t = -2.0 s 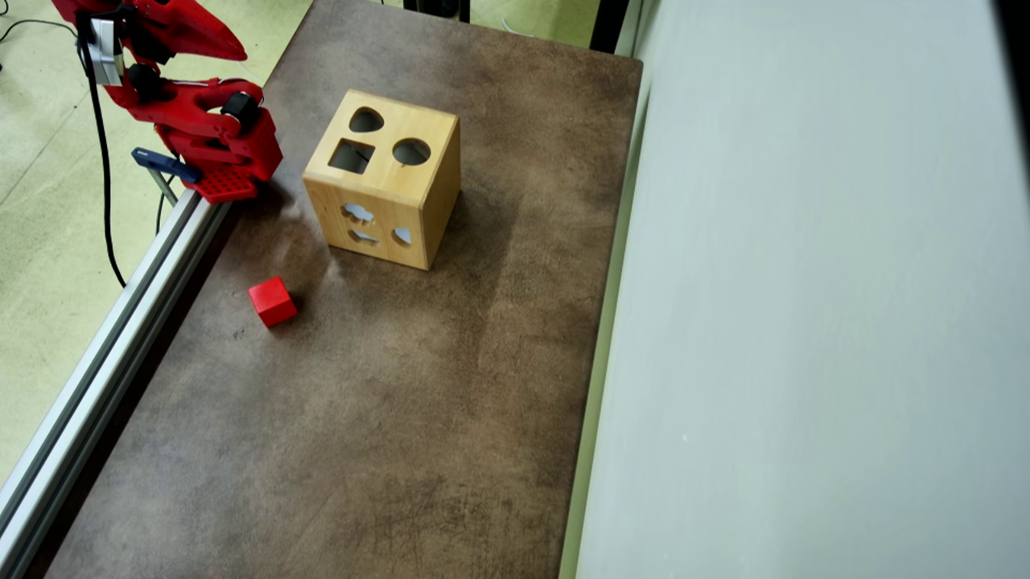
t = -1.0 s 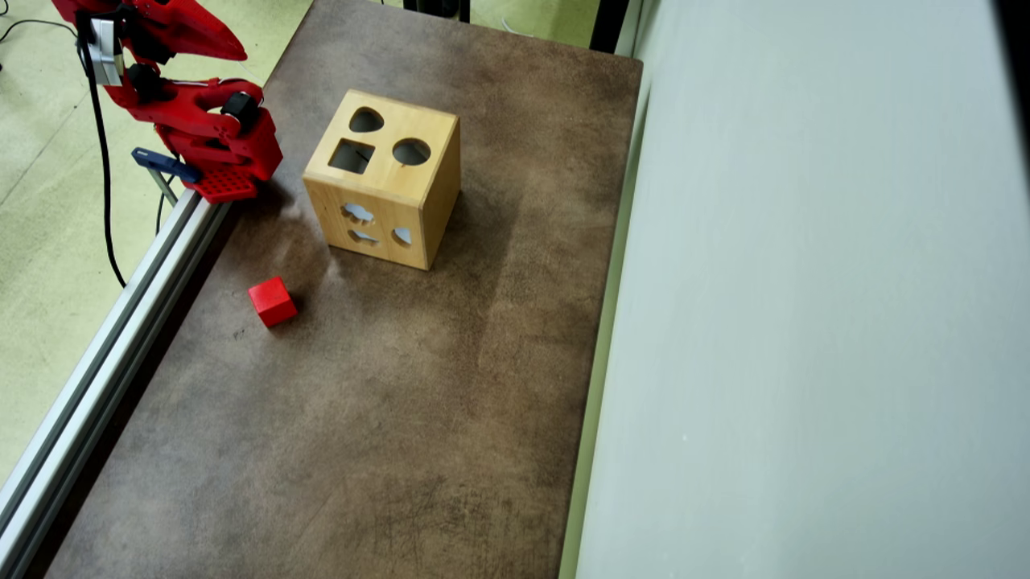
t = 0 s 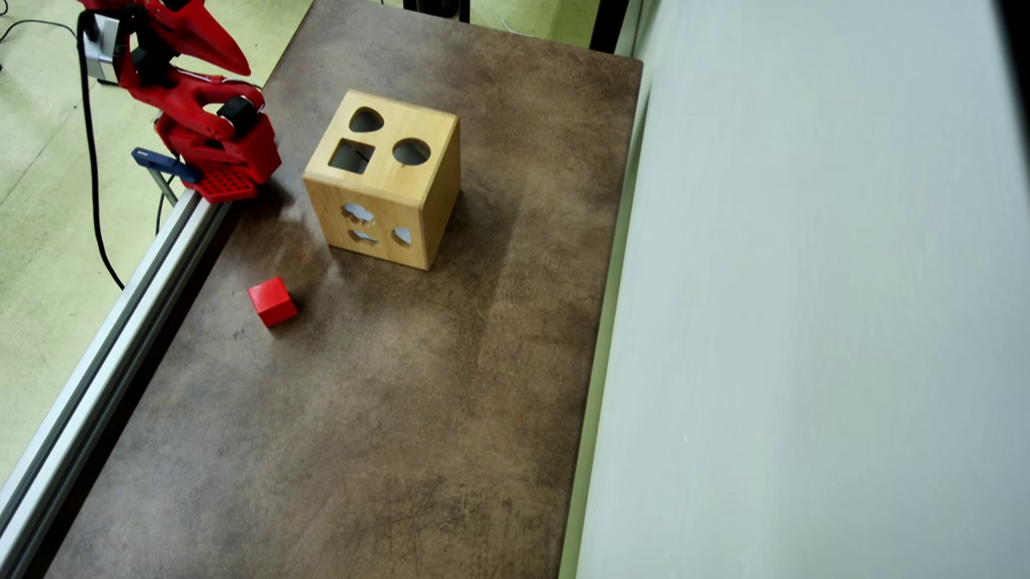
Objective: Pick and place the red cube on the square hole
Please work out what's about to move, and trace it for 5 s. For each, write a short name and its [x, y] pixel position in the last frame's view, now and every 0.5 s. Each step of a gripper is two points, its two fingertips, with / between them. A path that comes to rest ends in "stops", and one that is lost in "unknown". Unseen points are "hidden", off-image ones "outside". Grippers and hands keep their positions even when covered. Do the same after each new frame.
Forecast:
gripper: [258, 74]/[258, 74] [264, 110]/[264, 110] [227, 198]/[227, 198] [246, 239]/[246, 239] [251, 251]/[251, 251] [217, 258]/[217, 258] [222, 261]/[220, 258] [224, 256]/[208, 201] [240, 277]/[221, 223] [257, 272]/[234, 220] [262, 270]/[230, 223]

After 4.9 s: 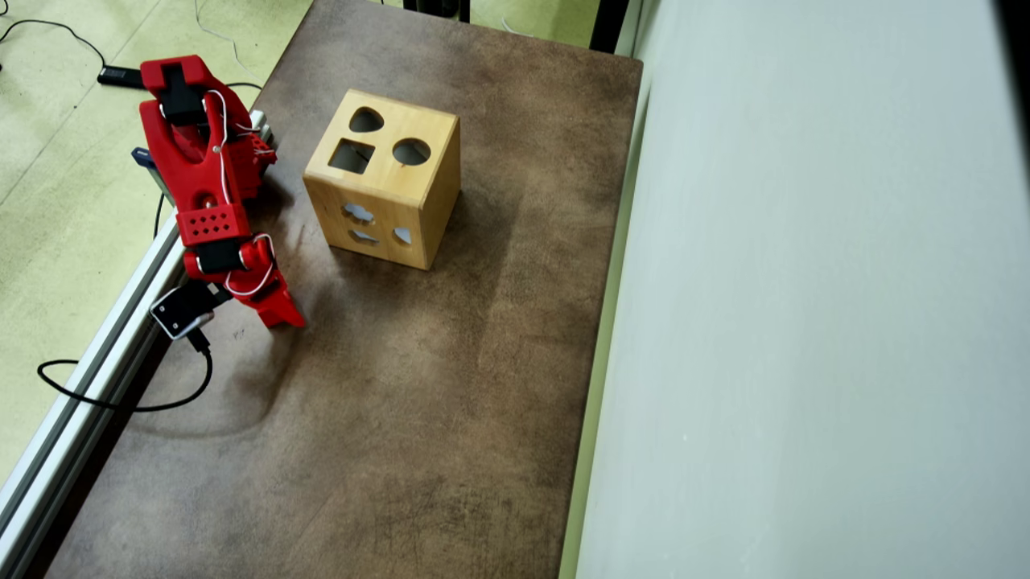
red cube: [272, 301] [272, 301] [272, 301] [272, 301] [272, 299] [269, 294] [260, 291] [243, 256] [264, 199] [298, 149] [339, 112]
gripper: [261, 269]/[230, 221] [254, 272]/[225, 224] [254, 281]/[227, 233] [254, 281]/[227, 233] [255, 281]/[235, 246] [255, 282]/[245, 264] [244, 287]/[235, 269] [227, 245]/[219, 233] [229, 185]/[220, 176] [286, 149]/[270, 149] [330, 110]/[313, 111]

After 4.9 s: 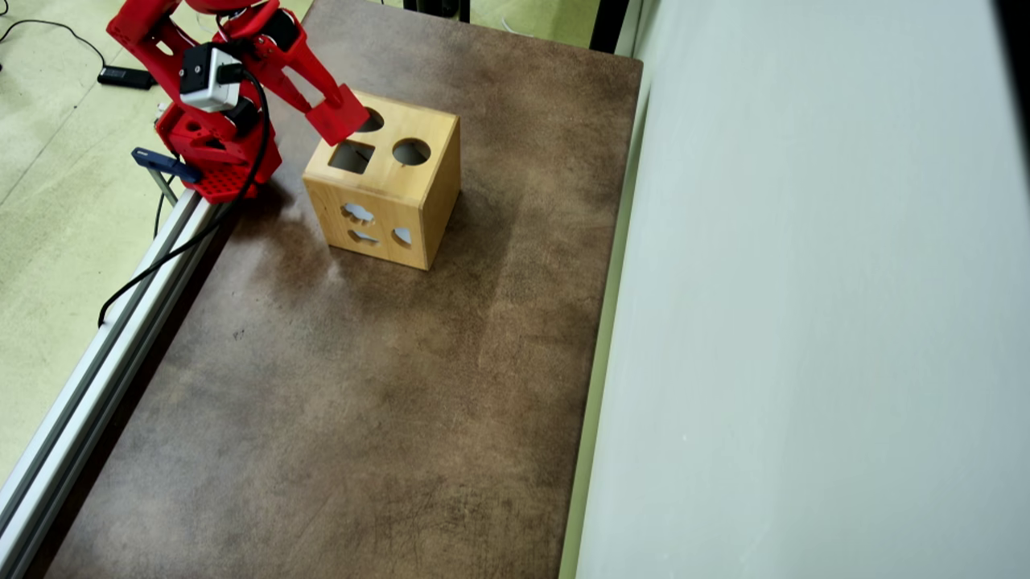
red cube: [338, 114] [345, 103] [337, 88] [337, 99] [340, 111] [342, 120] [341, 127] [341, 130] [338, 136] stops
gripper: [324, 117]/[308, 118] [332, 105]/[317, 106] [323, 93]/[309, 96] [325, 100]/[310, 101] [326, 115]/[310, 113] [331, 121]/[313, 120] [329, 126]/[311, 124] stops

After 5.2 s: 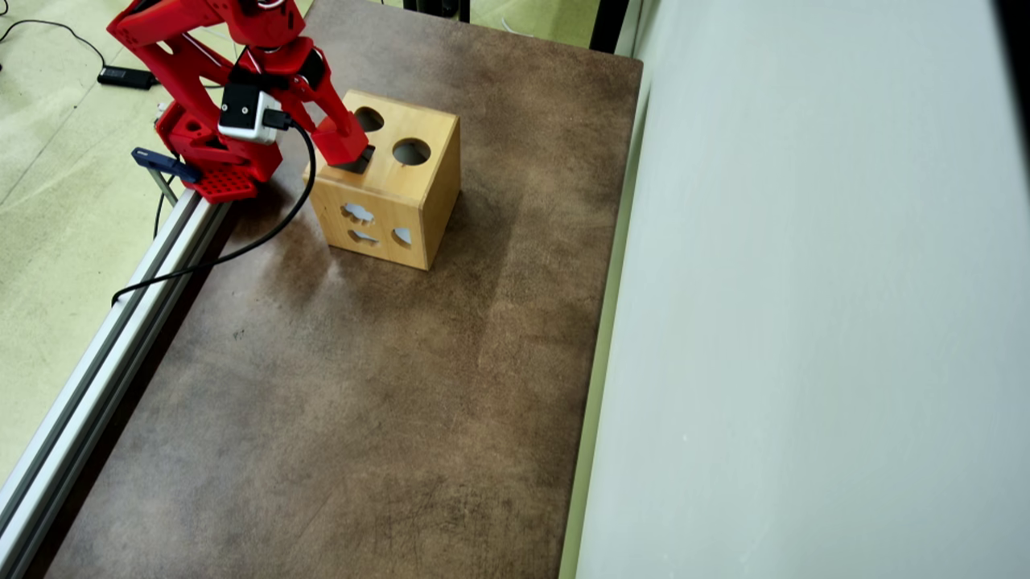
gripper: [328, 137]/[309, 133] [330, 141]/[311, 136] [330, 142]/[311, 137] [332, 146]/[312, 140] [331, 146]/[312, 140] [331, 146]/[312, 140] [329, 146]/[296, 135] [327, 135]/[242, 108] stops

